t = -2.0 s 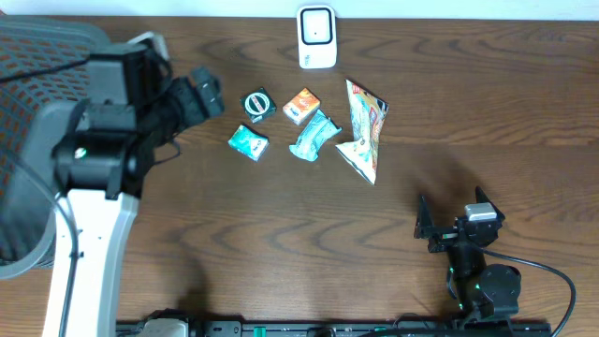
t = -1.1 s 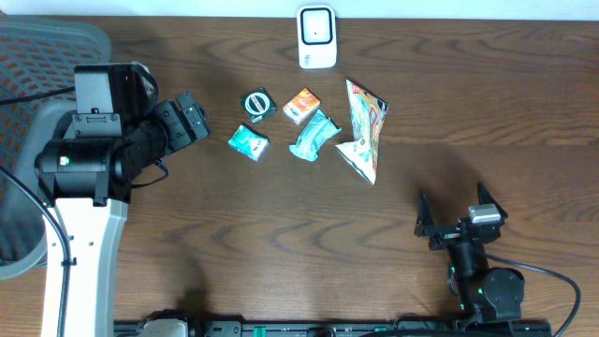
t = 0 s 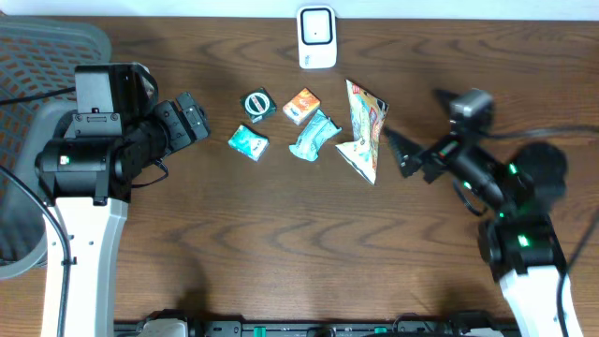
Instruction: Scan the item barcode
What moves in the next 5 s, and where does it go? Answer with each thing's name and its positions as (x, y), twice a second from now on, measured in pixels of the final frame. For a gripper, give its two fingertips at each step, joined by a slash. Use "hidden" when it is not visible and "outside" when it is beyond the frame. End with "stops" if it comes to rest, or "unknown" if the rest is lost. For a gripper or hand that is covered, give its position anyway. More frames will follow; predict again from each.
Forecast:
yellow and white snack bag: (365, 131) (365, 131) (365, 131) (365, 131) (365, 131) (365, 131) (365, 131) (365, 131) (365, 131) (364, 130) (369, 119)
robot's right gripper: (384, 129)/(427, 95) (359, 119)/(380, 92) (363, 106)/(404, 91) (360, 111)/(402, 97) (363, 118)/(406, 105) (362, 130)/(404, 120) (364, 124)/(407, 128) (363, 123)/(408, 128) (347, 114)/(389, 116) (352, 138)/(379, 138) (366, 118)/(367, 118)

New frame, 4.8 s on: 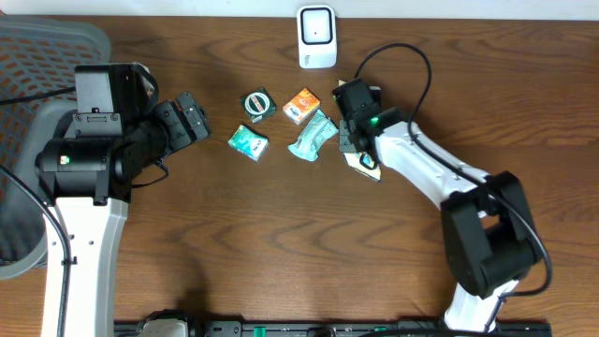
yellow and white snack bag: (363, 129) (379, 105) (385, 121) (391, 137) (397, 153) (385, 160) (407, 126) (412, 158) (410, 160) (387, 101) (351, 71)
robot's right gripper: (361, 135)/(362, 135) (371, 115)/(372, 115) (375, 150)/(377, 153) (410, 117)/(443, 128) (383, 129)/(412, 139) (382, 135)/(382, 135) (397, 106)/(399, 108) (411, 115)/(450, 117) (398, 160)/(426, 159) (377, 106)/(377, 106) (347, 67)/(347, 67)

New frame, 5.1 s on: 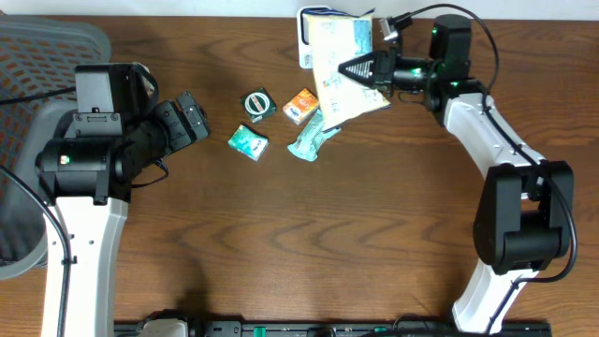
yellow and white snack bag: (343, 67) (341, 85) (432, 98) (422, 132) (407, 132) (405, 133) (397, 136) stops
robot's right gripper: (340, 69)/(340, 69) (337, 85)/(337, 85) (429, 82)/(429, 82) (404, 130)/(417, 127) (378, 90)/(420, 83) (410, 123)/(419, 123) (358, 149)/(358, 149) (407, 95)/(407, 95) (399, 132)/(399, 132) (405, 169)/(406, 169) (390, 103)/(417, 103)

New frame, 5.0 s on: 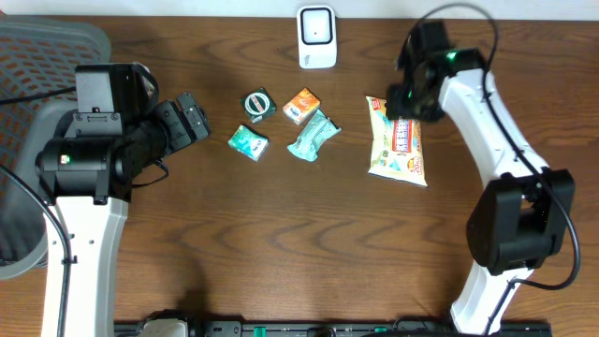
yellow and white snack bag: (397, 140) (392, 141) (377, 126) (335, 52) (320, 13) (330, 21) (473, 69) (566, 97) (574, 94) (581, 92) (581, 92)
robot's right gripper: (389, 109)/(413, 109) (401, 124)/(431, 130) (386, 134)/(386, 134) (342, 26)/(342, 26) outside (336, 5)/(336, 5) (512, 41)/(527, 48) (462, 43)/(492, 62) (320, 110)/(358, 112) (295, 123)/(333, 118) (298, 129)/(337, 124)

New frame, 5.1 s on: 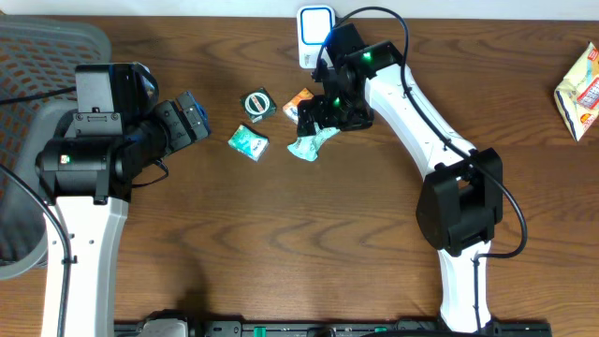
long light teal packet: (314, 136) (314, 136) (314, 136) (314, 136) (310, 135) (314, 113) (319, 90) (324, 68) (313, 57) hidden hidden
robot's right gripper: (300, 134)/(339, 129) (327, 113)/(368, 114) (327, 127)/(365, 132) (308, 123)/(340, 133) (309, 132)/(323, 139) (330, 118)/(330, 118) (332, 50)/(332, 50) (326, 70)/(326, 70) (312, 58)/(312, 58) (325, 52)/(325, 52) (361, 106)/(361, 106)

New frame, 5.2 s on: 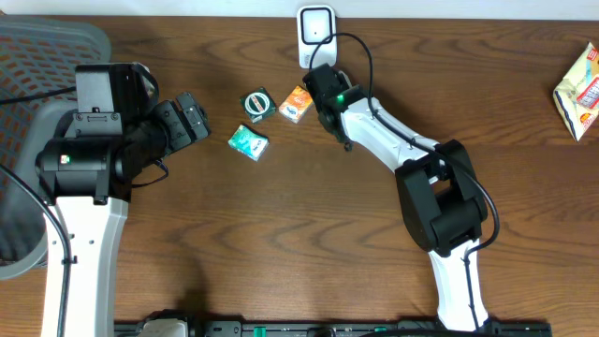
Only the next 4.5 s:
long light teal packet: hidden hidden hidden hidden (343, 139) (353, 146) (358, 147) (351, 123) (324, 24) (317, 15)
robot's right gripper: (362, 119)/(366, 116) (309, 139)/(317, 130) (314, 153)/(331, 137) (330, 146)/(335, 141) (326, 132)/(326, 132) (359, 137)/(372, 141) (357, 134)/(378, 132) (361, 150)/(362, 149) (325, 3)/(326, 3) (323, 18)/(324, 18)

